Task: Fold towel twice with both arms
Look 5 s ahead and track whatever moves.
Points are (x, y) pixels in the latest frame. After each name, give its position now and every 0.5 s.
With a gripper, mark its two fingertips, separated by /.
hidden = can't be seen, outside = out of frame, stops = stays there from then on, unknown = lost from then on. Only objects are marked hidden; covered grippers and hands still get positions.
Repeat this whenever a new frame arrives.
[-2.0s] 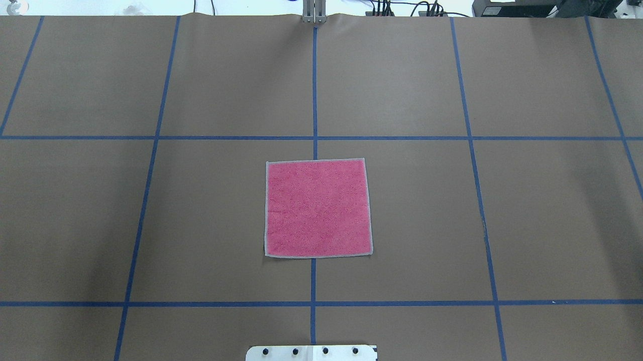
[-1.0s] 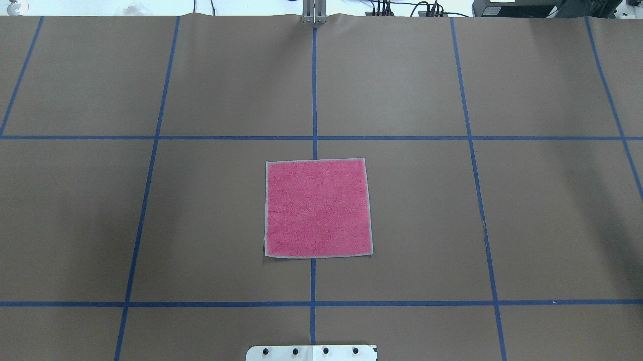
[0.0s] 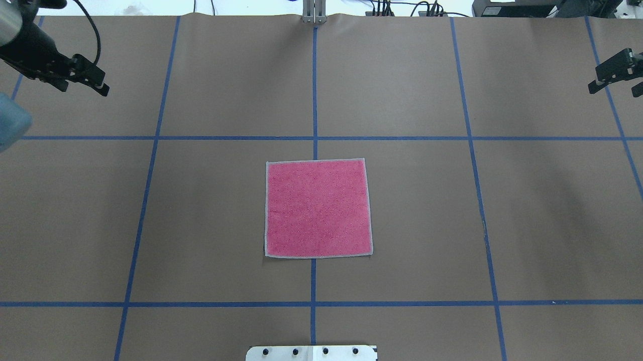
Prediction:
robot's left gripper: (105, 105)/(142, 107) (212, 164)/(249, 151) (250, 228)/(286, 212) (253, 253)/(289, 238) (255, 255)/(288, 240) (257, 256)/(288, 243) (259, 257)/(288, 245) (263, 256)/(285, 246) (265, 255)/(284, 247) stops
robot's right gripper: (581, 91)/(619, 94) (529, 99)/(564, 108) (491, 115)/(524, 127) stops

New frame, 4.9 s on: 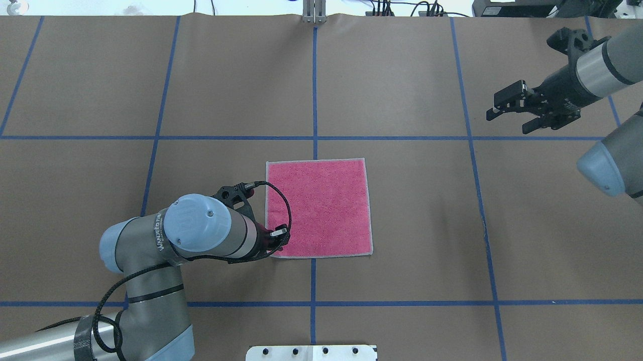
robot's left gripper: (268, 254)/(281, 248) (267, 255)/(280, 248) (267, 255)/(280, 249) (272, 254)/(278, 251) (277, 252)/(278, 252) stops
robot's right gripper: (488, 118)/(521, 130) (489, 118)/(522, 131) (489, 119)/(523, 131) (489, 118)/(522, 130) (487, 119)/(520, 131) (438, 139)/(472, 154) (379, 180)/(414, 195) (356, 209)/(391, 221) (356, 225)/(387, 235) (358, 238)/(386, 246) (360, 243)/(385, 250)

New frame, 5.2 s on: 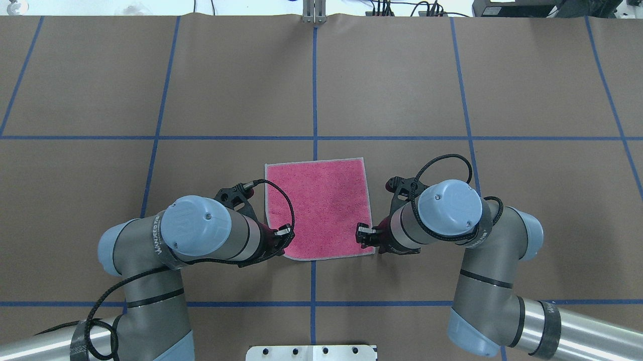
pink and gray towel: (318, 209) (318, 209) (318, 209) (318, 208) (318, 212) (320, 221) (320, 221) (320, 216) (320, 204) stops
robot's left gripper: (282, 251)/(282, 251) (282, 251)/(282, 251) (282, 251)/(282, 251) (283, 251)/(283, 251) (287, 254)/(287, 253) (287, 262)/(287, 261) (286, 259)/(286, 259) (279, 232)/(280, 232) (276, 222)/(276, 222) (277, 213)/(277, 213) (278, 196)/(278, 196)
robot's right gripper: (362, 244)/(383, 250) (365, 245)/(378, 249) (371, 243)/(371, 243) (370, 238)/(370, 238) (374, 242)/(374, 242) (375, 251)/(375, 251) (373, 252)/(373, 252) (383, 225)/(383, 225) (378, 197)/(378, 197) (372, 187)/(372, 187) (370, 183)/(370, 183)

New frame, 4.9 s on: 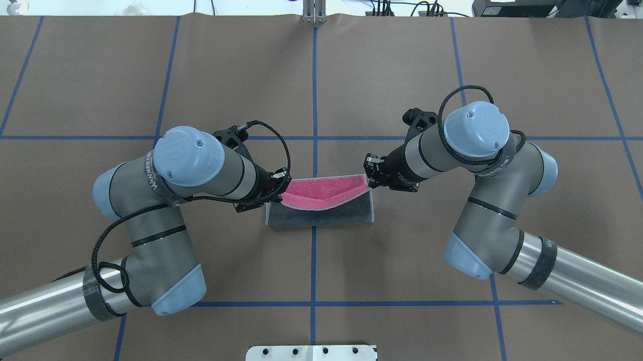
robot's left gripper: (279, 199)/(279, 199) (273, 192)/(273, 192) (271, 193)/(271, 193) (271, 193)/(271, 193) (272, 192)/(273, 192) (267, 195)/(280, 186) (255, 192)/(286, 172) (243, 169)/(275, 149) (225, 147)/(259, 128) (221, 143)/(255, 125) (220, 142)/(254, 124)
robot's right gripper: (372, 184)/(372, 184) (369, 182)/(369, 182) (374, 184)/(374, 184) (373, 184)/(373, 184) (371, 184)/(372, 184) (363, 177)/(377, 184) (357, 161)/(389, 179) (361, 165)/(393, 184) (355, 198)/(387, 214) (355, 208)/(388, 223) (356, 206)/(385, 220)

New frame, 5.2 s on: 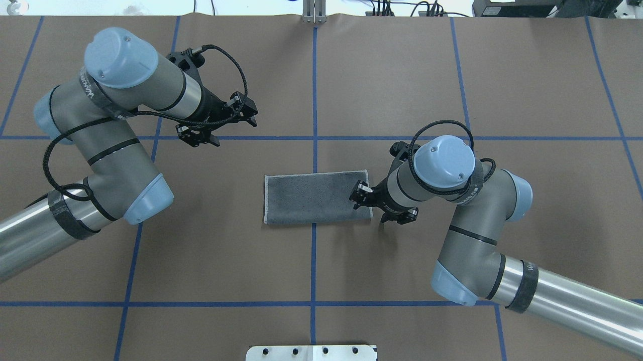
pink and gray towel: (318, 198) (317, 198) (316, 198) (321, 198) (330, 198) (324, 212) (317, 246) (311, 259) (310, 265) stops
robot's left gripper: (220, 143)/(254, 125) (219, 143)/(253, 125) (219, 143)/(253, 125) (218, 144)/(252, 126) (219, 143)/(252, 125) (217, 143)/(251, 125) (214, 140)/(248, 122) (214, 139)/(248, 121) (214, 140)/(247, 122) (220, 150)/(253, 131) (250, 194)/(283, 170)
robot's right gripper: (356, 206)/(383, 219) (360, 207)/(378, 216) (367, 210)/(367, 210) (375, 200)/(375, 200) (383, 195)/(384, 195) (360, 238)/(360, 238) (329, 283)/(329, 283) (310, 297)/(310, 297) (290, 268)/(319, 281) (329, 202)/(367, 226) (399, 161)/(434, 185)

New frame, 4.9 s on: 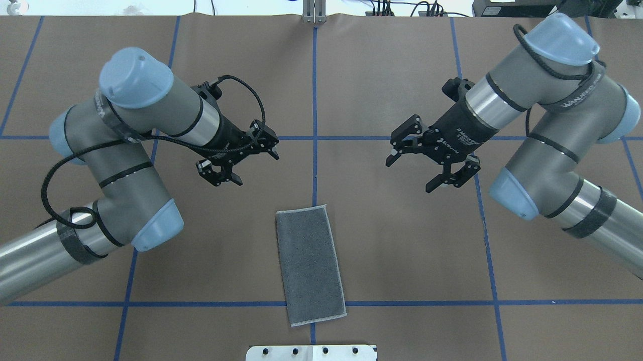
robot's left gripper: (241, 179)/(274, 156) (270, 235)/(305, 213) (264, 225)/(299, 212) (263, 218)/(298, 210) (267, 213)/(299, 207) (270, 212)/(299, 207) (272, 212)/(296, 208) (275, 212)/(292, 209) (276, 212)/(290, 210) (281, 213)/(288, 212) (285, 210)/(286, 210)
robot's right gripper: (384, 167)/(420, 191) (430, 149)/(464, 172) (433, 148)/(466, 170) stops

